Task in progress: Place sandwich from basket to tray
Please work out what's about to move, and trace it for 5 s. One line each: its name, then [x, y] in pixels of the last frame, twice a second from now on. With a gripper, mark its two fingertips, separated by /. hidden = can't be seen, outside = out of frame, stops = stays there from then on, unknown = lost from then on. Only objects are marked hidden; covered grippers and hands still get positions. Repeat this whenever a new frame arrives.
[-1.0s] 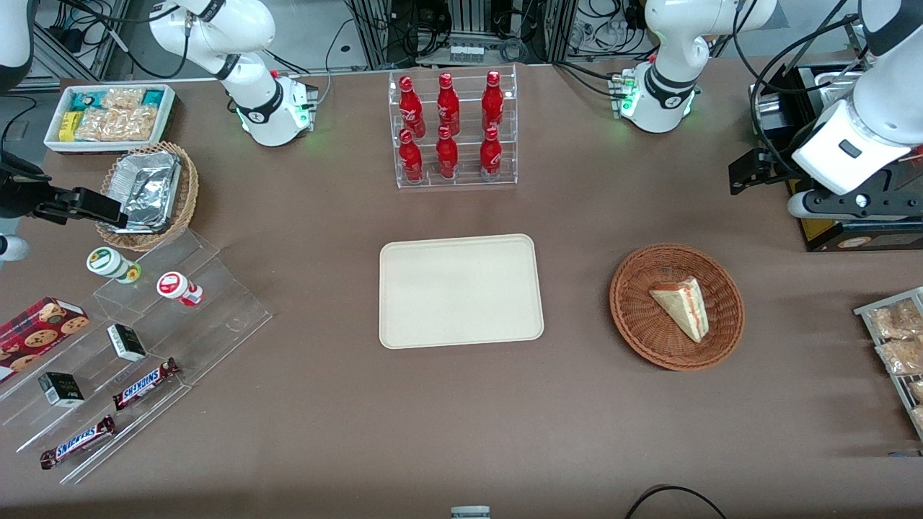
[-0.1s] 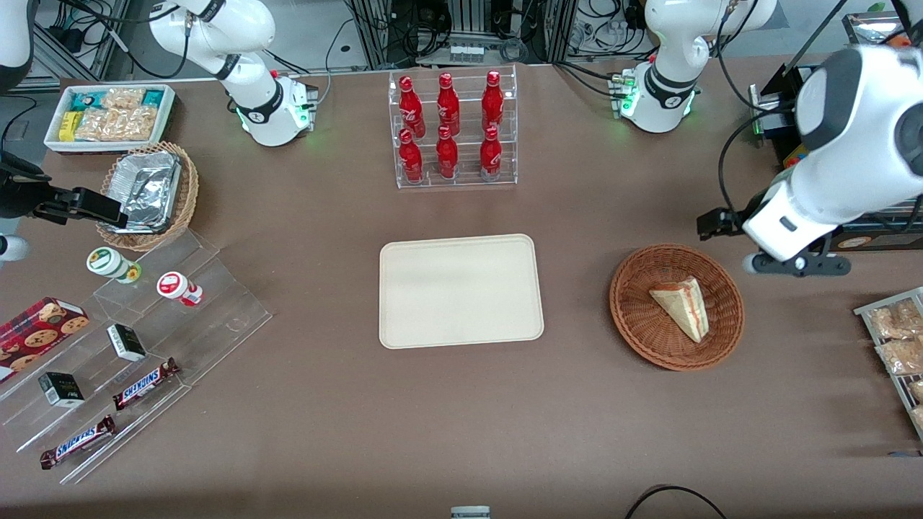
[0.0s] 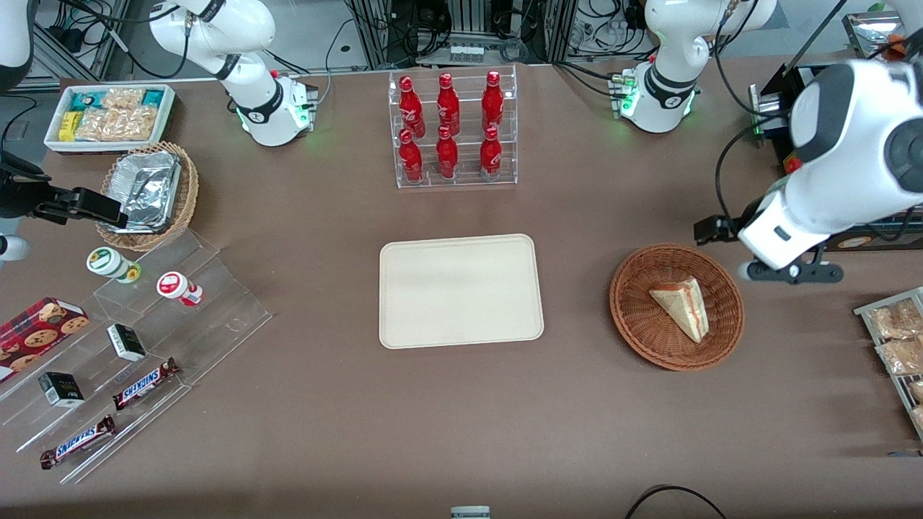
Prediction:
triangular sandwich: [684, 306] [684, 306] [684, 306] [684, 306] [684, 306] [683, 305] [681, 301] [638, 300] [571, 300] [499, 298] [462, 291]
gripper: [701, 241]/[752, 242] [685, 282]/[731, 283] [689, 297]/[730, 287] [687, 306]/[717, 282] [679, 303]/[706, 279] [674, 306]/[696, 284] [681, 297]/[690, 289] [646, 280]/[653, 278] [567, 281]/[575, 279] [498, 282]/[505, 280] [456, 274]/[462, 272]

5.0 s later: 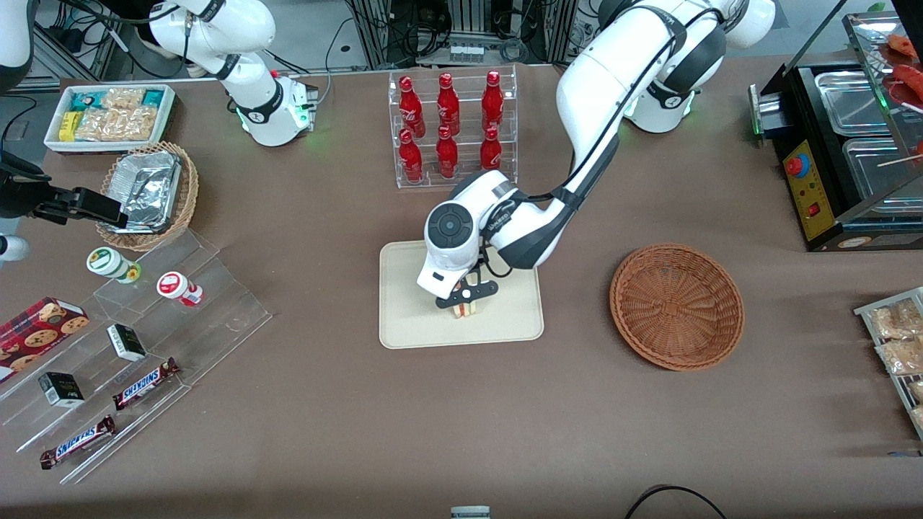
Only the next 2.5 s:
gripper: [456, 274]/[463, 272] [459, 278]/[465, 276] [454, 283]/[469, 278] [442, 282]/[480, 267] [505, 289]/[549, 282] [583, 276]/[632, 274]

